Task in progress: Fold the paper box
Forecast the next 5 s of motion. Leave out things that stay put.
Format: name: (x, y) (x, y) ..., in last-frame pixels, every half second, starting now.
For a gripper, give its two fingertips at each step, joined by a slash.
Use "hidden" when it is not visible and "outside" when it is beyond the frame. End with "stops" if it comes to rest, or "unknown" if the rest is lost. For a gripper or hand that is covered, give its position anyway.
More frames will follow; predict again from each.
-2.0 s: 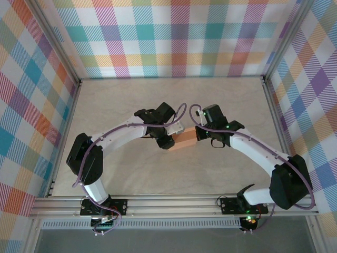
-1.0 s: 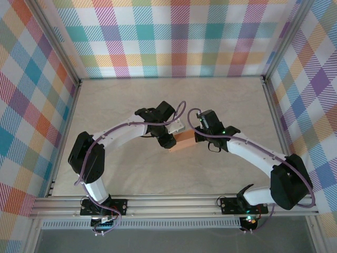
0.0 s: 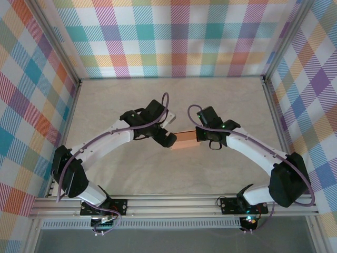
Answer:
robot's left gripper: (158, 125)/(173, 139) (162, 132)/(169, 137) (167, 131)/(170, 133) (169, 133)/(171, 134) (170, 133)/(170, 133) (172, 130)/(172, 130) (172, 130)/(172, 130) (172, 130)/(172, 130) (171, 130)/(171, 130) (172, 132)/(172, 132) (167, 136)/(172, 137)
robot's right gripper: (202, 128)/(202, 128) (203, 129)/(204, 129) (204, 129)/(204, 129) (203, 129)/(204, 129) (203, 129)/(203, 129) (203, 129)/(203, 129) (203, 129)/(203, 129) (201, 131)/(203, 130) (196, 122)/(211, 121) (197, 124)/(206, 126) (196, 125)/(203, 127)

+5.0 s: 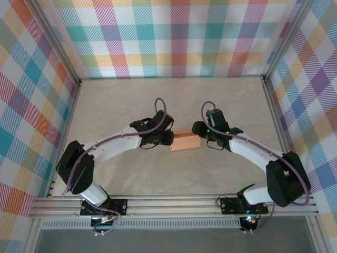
robot's left gripper: (167, 136)/(172, 137) (161, 136)/(178, 139) (167, 135)/(174, 133) (170, 137)/(173, 136) (171, 136)/(174, 135) (171, 136)/(174, 135) (171, 136)/(174, 135) (171, 135)/(174, 134) (170, 134)/(176, 133) (164, 131)/(178, 130) (175, 117)/(186, 130)
robot's right gripper: (196, 125)/(203, 127) (196, 125)/(203, 128) (197, 127)/(204, 129) (197, 128)/(204, 130) (197, 126)/(206, 129) (196, 132)/(202, 134) (198, 131)/(204, 133) (204, 131)/(204, 131) (201, 129)/(206, 131) (198, 123)/(208, 126) (207, 119)/(217, 124)

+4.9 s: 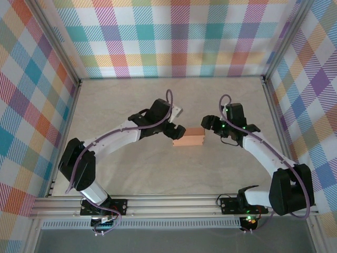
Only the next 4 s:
salmon paper box: (189, 137) (189, 137) (187, 135) (185, 133) (176, 125) (170, 122) stops
robot's left gripper: (170, 118)/(183, 129) (195, 122)/(197, 136) (198, 129)/(199, 137) (198, 129)/(198, 136) (182, 116)/(183, 123) (179, 112)/(180, 121) (170, 109)/(179, 125) (127, 112)/(145, 119) (102, 128)/(120, 127)
robot's right gripper: (204, 120)/(214, 124) (218, 121)/(227, 127) (220, 124)/(229, 130) (219, 124)/(229, 130) (219, 125)/(228, 131) (219, 125)/(228, 131) (217, 123)/(229, 131) (224, 117)/(242, 120) (225, 124)/(243, 125)

